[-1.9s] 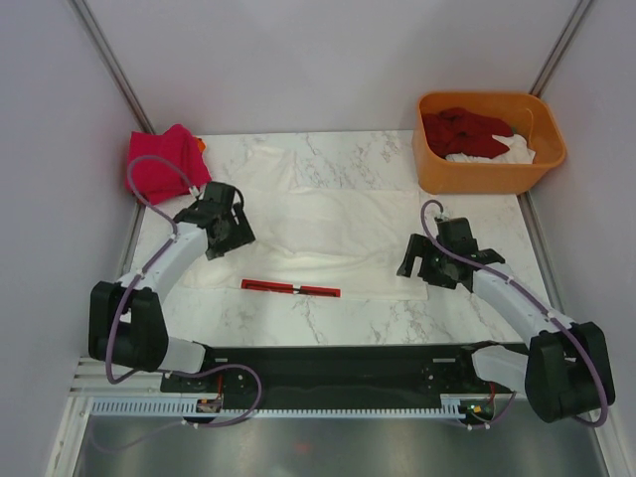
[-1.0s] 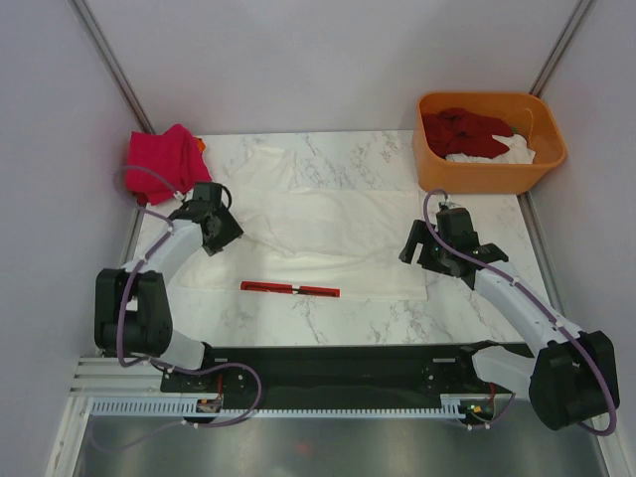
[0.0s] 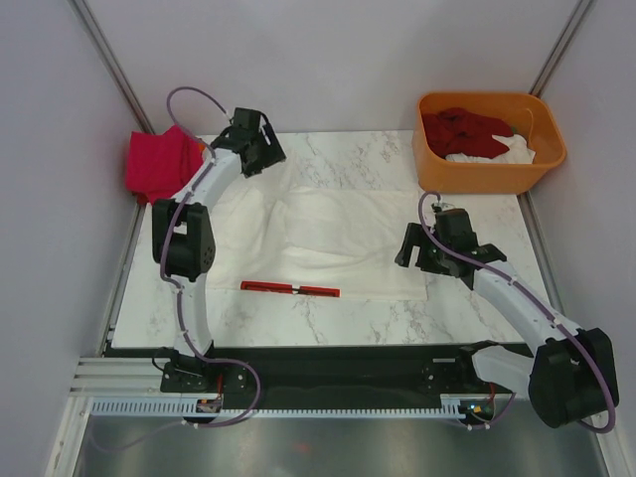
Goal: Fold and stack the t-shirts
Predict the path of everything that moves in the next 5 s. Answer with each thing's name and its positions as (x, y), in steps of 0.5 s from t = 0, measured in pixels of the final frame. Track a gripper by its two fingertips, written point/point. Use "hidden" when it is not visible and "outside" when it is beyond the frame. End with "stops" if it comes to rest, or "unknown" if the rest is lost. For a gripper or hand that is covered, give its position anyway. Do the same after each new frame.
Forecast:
white t-shirt with red Coca-Cola print: (302, 237) (302, 237) (302, 237) (302, 237) (301, 236) (297, 237) (292, 234) (291, 234) (291, 232) (294, 227) (298, 229)
robot's left gripper: (261, 171)/(283, 160) (246, 144)/(265, 134) (245, 154)/(259, 142) (264, 151)/(264, 151) (252, 136)/(252, 136) (221, 148)/(221, 148) (203, 148)/(203, 148) (200, 150)/(200, 150) (211, 146)/(211, 146) (245, 136)/(245, 136) (230, 150)/(230, 150)
robot's right gripper: (396, 259)/(425, 265) (392, 258)/(421, 262) (391, 261)/(419, 265) (393, 250)/(422, 254) (390, 195)/(420, 200) (382, 181)/(410, 186) (377, 176)/(403, 180) (372, 174)/(393, 176) (381, 176)/(381, 176) (394, 160)/(394, 160) (404, 169)/(404, 169)

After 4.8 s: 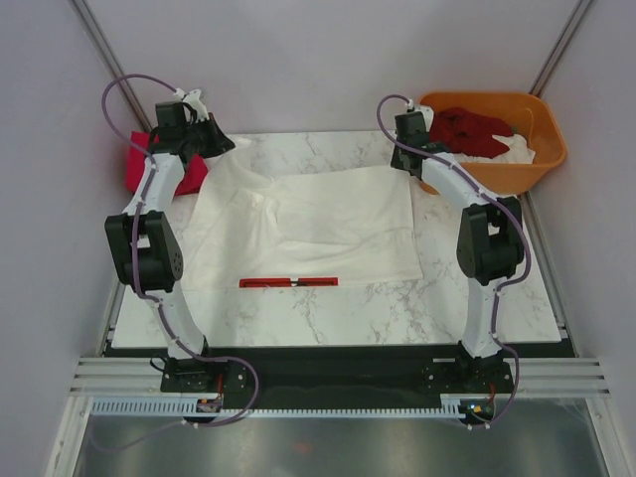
white t-shirt with red Coca-Cola print: (297, 225) (299, 237) (300, 249) (300, 256) (301, 257) (301, 257) (305, 251) (312, 250) (320, 251) stops
robot's left gripper: (234, 145)/(234, 145) (224, 176)/(224, 176) (217, 205)/(217, 205) (209, 230)/(214, 229) (196, 249)/(220, 241) (197, 258)/(221, 245) (201, 252)/(221, 241) (201, 234)/(221, 224) (222, 225)/(224, 225) (219, 245)/(232, 239) (228, 244)/(232, 243)
robot's right gripper: (403, 162)/(403, 162) (412, 183)/(412, 183) (419, 216)/(419, 216) (417, 247)/(425, 249) (409, 247)/(439, 256) (391, 233)/(421, 237) (411, 228)/(412, 228) (427, 233)/(429, 234) (420, 236)/(445, 243) stops

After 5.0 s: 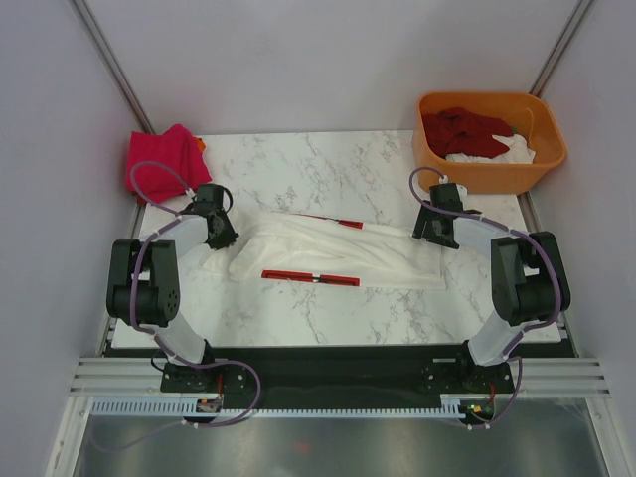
robot's left gripper: (229, 244)/(231, 243) (221, 234)/(221, 234) (215, 226)/(215, 226) (193, 236)/(209, 226) (206, 236)/(221, 226) (225, 274)/(242, 260) (232, 244)/(232, 244) (271, 184)/(271, 184) (287, 153)/(309, 145) (217, 152)/(244, 141) (254, 287)/(279, 282)
robot's right gripper: (420, 236)/(444, 243) (420, 236)/(444, 243) (420, 236)/(444, 243) (419, 236)/(444, 242) (420, 234)/(444, 241) (422, 239)/(448, 246) (418, 243)/(418, 243) (362, 303)/(363, 304) (296, 322)/(325, 319) (334, 288)/(366, 285) (326, 311)/(353, 308)

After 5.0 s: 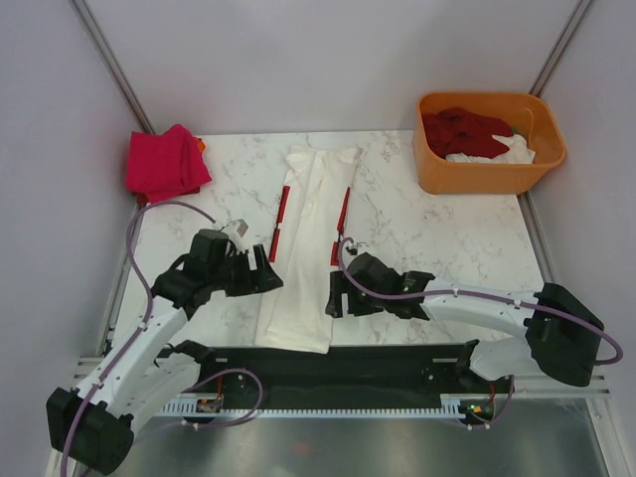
white t-shirt with red Coca-Cola print: (308, 249) (308, 249) (308, 249) (308, 250) (314, 250) (318, 251) (319, 251) (319, 238) (319, 217) (319, 212) (318, 211)
robot's left gripper: (257, 287)/(281, 283) (246, 334)/(265, 323) (249, 334)/(263, 326) (262, 333)/(262, 333) (279, 337)/(279, 337) (292, 335)/(292, 335) (289, 339)/(289, 339) (301, 310)/(301, 310) (286, 238)/(286, 238) (290, 208)/(290, 208) (265, 201)/(291, 190)
robot's right gripper: (327, 310)/(353, 307) (333, 306)/(360, 302) (341, 305)/(368, 301) (345, 307)/(372, 304) (337, 342)/(359, 340) (349, 347)/(352, 346) (358, 342)/(358, 342) (352, 301)/(352, 301) (357, 232)/(357, 232) (353, 202)/(353, 202) (349, 184)/(377, 183)

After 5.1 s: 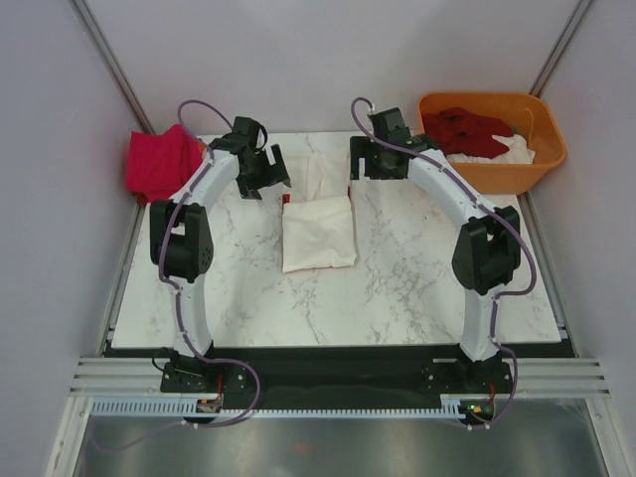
white t-shirt with red Coca-Cola print: (318, 211) (318, 211) (318, 211) (318, 211) (319, 212) (324, 220) (329, 229) (337, 248) (339, 239) (339, 222) (340, 209)
robot's left gripper: (263, 197)/(290, 186) (250, 237)/(279, 226) (268, 269)/(294, 262) (281, 270)/(299, 265) (290, 268)/(298, 266) (295, 268)/(295, 268) (295, 281)/(295, 281) (298, 283)/(298, 283) (309, 235)/(309, 235) (310, 200)/(310, 200) (313, 175)/(316, 174)
robot's right gripper: (352, 177)/(381, 177) (355, 234)/(382, 236) (349, 249)/(371, 252) (344, 265)/(357, 267) (341, 262)/(356, 264) (351, 263)/(351, 263) (359, 281)/(359, 281) (370, 279)/(370, 279) (372, 243)/(372, 243) (371, 207)/(371, 207) (358, 182)/(371, 185)

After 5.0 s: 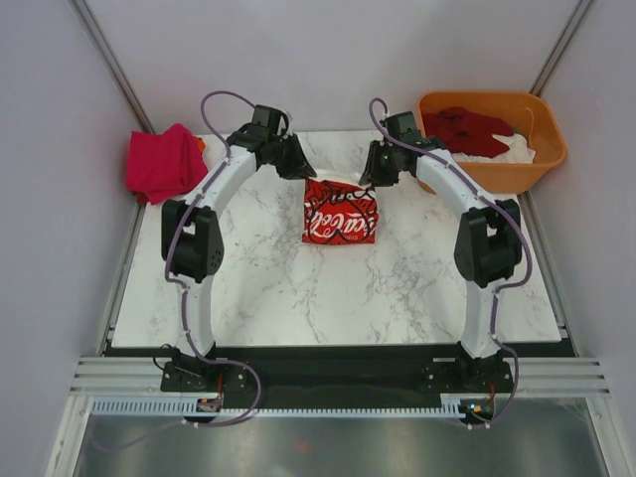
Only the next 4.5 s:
white t-shirt with red Coca-Cola print: (340, 209) (338, 209) (338, 209) (340, 215) (341, 212) (347, 210) (347, 210) (359, 211) (339, 199) (274, 169)
robot's left gripper: (313, 177)/(314, 176) (292, 178)/(313, 164) (325, 179)/(325, 179) (314, 249)/(314, 249) (301, 242)/(301, 242) (276, 201)/(302, 194) (305, 213)/(323, 206) (335, 214)/(336, 213) (324, 202)/(324, 202) (255, 148)/(255, 148)
robot's right gripper: (361, 183)/(369, 185) (361, 159)/(384, 165) (349, 201)/(349, 201) (347, 226)/(354, 231) (349, 223)/(358, 230) (349, 194)/(366, 197) (355, 204)/(374, 204) (359, 210)/(378, 210) (362, 214)/(381, 214) (364, 218)/(383, 216)

